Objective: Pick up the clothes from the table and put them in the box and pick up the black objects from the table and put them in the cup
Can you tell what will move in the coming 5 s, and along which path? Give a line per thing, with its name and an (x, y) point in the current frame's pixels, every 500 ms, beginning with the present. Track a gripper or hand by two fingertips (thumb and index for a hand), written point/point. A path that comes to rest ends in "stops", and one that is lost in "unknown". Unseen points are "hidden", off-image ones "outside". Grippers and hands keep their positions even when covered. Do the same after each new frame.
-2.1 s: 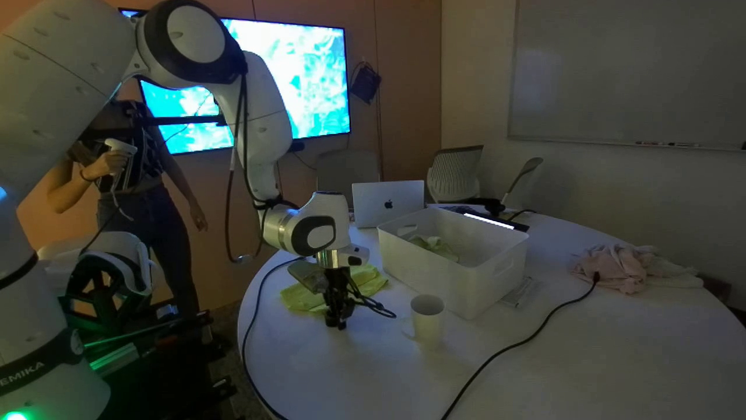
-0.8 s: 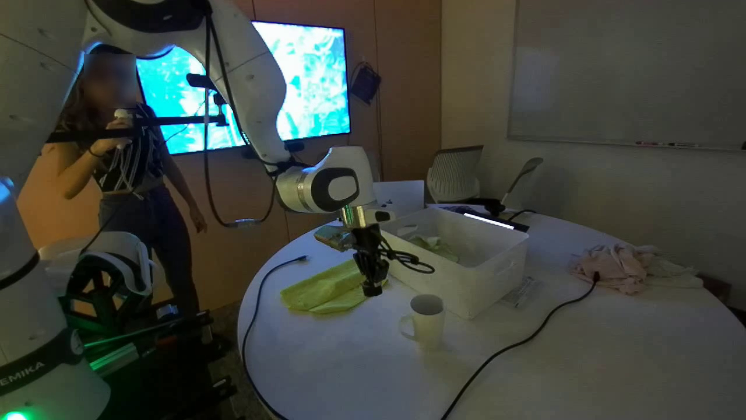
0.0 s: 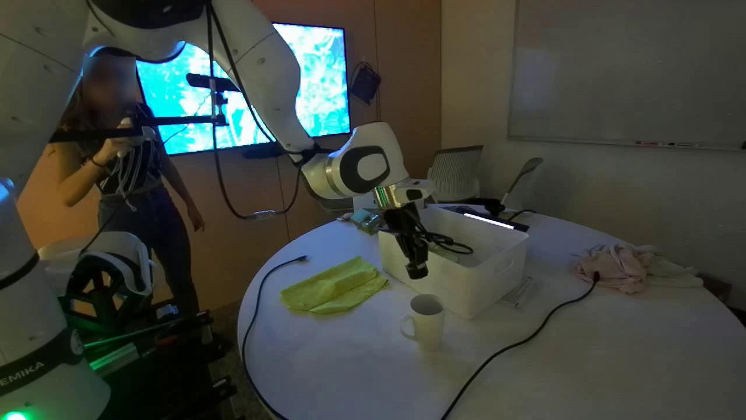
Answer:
small black object: (418, 272) (428, 284) (433, 292) (435, 297) (434, 301) (433, 306) hidden hidden hidden hidden hidden
hand on the left: (126, 123)/(138, 133) (128, 130)/(138, 141) (126, 137)/(136, 145) (125, 139)/(136, 146) (124, 131)/(134, 138) (120, 116)/(130, 122) (109, 110)/(120, 118) (111, 119)/(124, 125) (132, 134)/(143, 140) (140, 145)/(150, 152) (136, 152)/(146, 159)
gripper: (423, 276)/(421, 275) (435, 289)/(433, 287) (439, 296)/(437, 294) (440, 301)/(439, 300) (439, 303)/(437, 301) (441, 300)/(434, 294) (439, 284)/(430, 278) (402, 285)/(390, 279) (354, 284)/(338, 277) (341, 289)/(323, 278) (345, 302)/(327, 290)

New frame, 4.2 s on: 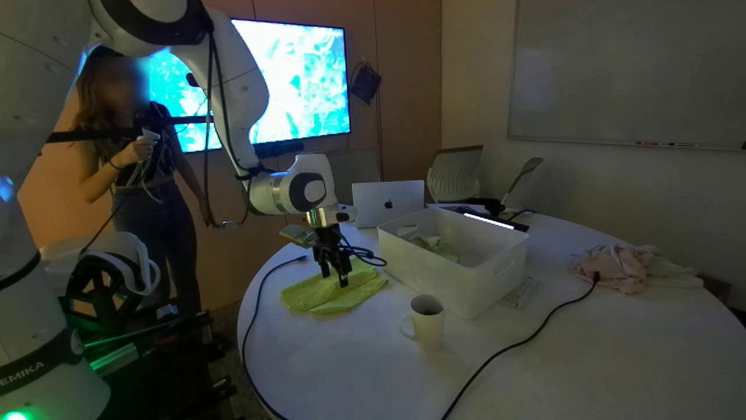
yellow cloth: (335, 288) (335, 288) (335, 288) (335, 288) (335, 289) (336, 293) (339, 300) (341, 302) (347, 305) (353, 308) (356, 309)
hand on the left: (142, 140)/(152, 147) (139, 148)/(148, 155) (135, 155)/(145, 162) (131, 162)/(142, 169) (127, 159)/(137, 166) (128, 164)/(139, 170) (126, 151)/(137, 157) (121, 118)/(132, 125) (119, 115)/(130, 122) (117, 113)/(129, 120) (114, 122)/(126, 129)
gripper: (345, 285)/(328, 277) (342, 294)/(324, 283) (345, 307)/(328, 293) (347, 316)/(331, 301) (352, 317)/(336, 302) (356, 321)/(342, 308) (356, 322)/(352, 318) (356, 313)/(353, 311) (358, 277)/(356, 276) (359, 241)/(357, 241) (351, 250)/(345, 248)

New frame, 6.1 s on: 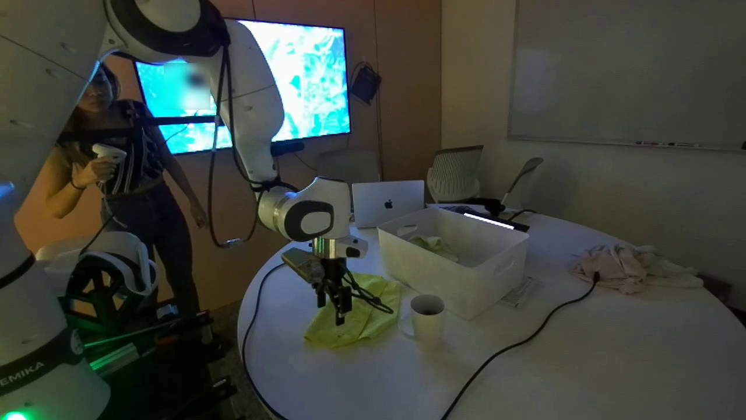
yellow cloth: (356, 309) (356, 310) (356, 311) (358, 314) (360, 313) (363, 312) (369, 303) (375, 293) (372, 271) (369, 247) (364, 226)
hand on the left: (106, 157)/(118, 165) (100, 166)/(113, 173) (99, 168)/(113, 173) (98, 164)/(112, 170) (99, 150)/(113, 156) (105, 133)/(117, 140) (98, 108)/(111, 115) (90, 83)/(103, 89) (107, 64)/(120, 70) (125, 44)/(138, 51) (150, 30)/(163, 37)
gripper: (340, 323)/(322, 307) (351, 340)/(333, 321) (357, 348)/(339, 327) (356, 345)/(346, 333) (355, 340)/(351, 334) (362, 331)/(360, 329) (377, 310)/(375, 309) (383, 279)/(381, 278) (381, 241)/(379, 240) (373, 206)/(371, 207) (363, 177)/(361, 177)

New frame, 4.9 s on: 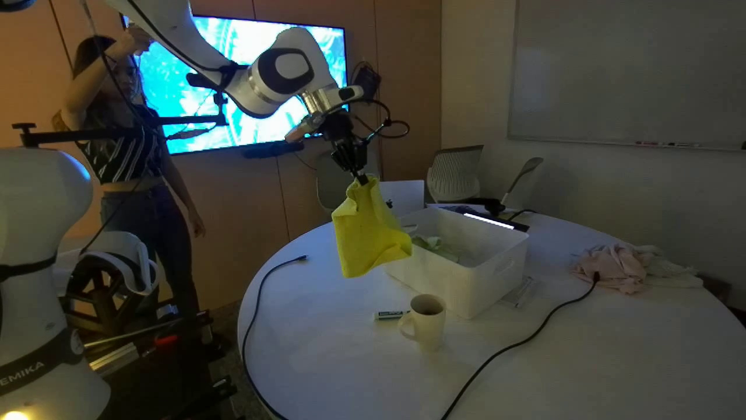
yellow cloth: (367, 230) (355, 215) (365, 210) (385, 199) (403, 194) (409, 208) (408, 229) (407, 241) stops
hand on the left: (139, 30)/(152, 37) (181, 29)/(195, 36) (209, 32)/(222, 39) (227, 34)/(239, 41) (241, 51)/(252, 59) (251, 69)/(260, 77) outside outside outside outside outside
gripper: (366, 183)/(364, 184) (352, 162)/(351, 163) (355, 157)/(353, 157) (385, 155)/(383, 155) (404, 145)/(402, 145) (412, 167)/(410, 167) (410, 188)/(401, 187) (408, 172)/(385, 172) (390, 175)/(366, 172) (364, 180)/(342, 173) (340, 193)/(321, 185)

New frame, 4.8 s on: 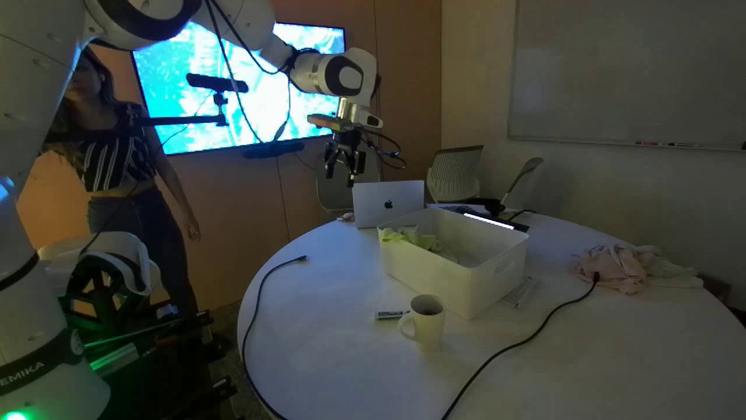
hand on the left: outside (35, 121)/(49, 128) (74, 126)/(87, 133) (116, 131)/(128, 138) (148, 137)/(159, 143) (151, 143)/(162, 149) (154, 149)/(165, 155) (153, 152)/(165, 159) (150, 159)/(162, 166) (149, 167)/(160, 174) (147, 169)/(159, 176)
gripper: (351, 187)/(331, 179) (329, 212)/(311, 202) (307, 269)/(294, 254) (288, 315)/(282, 294) (367, 292)/(356, 273) (369, 295)/(356, 277) (360, 292)/(346, 277) (368, 294)/(353, 279) (380, 299)/(365, 284) (385, 309)/(370, 293) (393, 316)/(378, 299)

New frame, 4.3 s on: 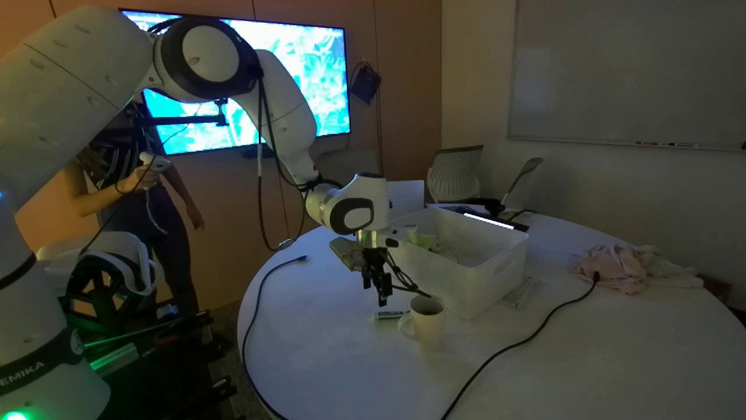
black and white marker: (393, 315) (393, 315) (393, 315) (392, 314) (391, 311) (390, 303) (381, 289) (382, 279) (394, 273) (405, 270) (415, 272)
hand on the left: (149, 166)/(161, 173) (148, 168)/(159, 175) (146, 170)/(158, 177) (145, 167)/(157, 174) (142, 158)/(154, 164) (130, 137)/(143, 142) (113, 114)/(127, 120) (104, 110)/(118, 117) (100, 117)/(114, 124) (98, 124)/(112, 133) (100, 131)/(112, 142)
gripper: (383, 304)/(368, 288) (390, 314)/(375, 297) (394, 319)/(379, 302) (392, 318)/(384, 309) (391, 316)/(386, 311) (389, 310)/(386, 307) (381, 294)/(377, 291) (374, 281)/(370, 278) (390, 275)/(387, 272) (409, 274)/(407, 270) (417, 281)/(415, 277)

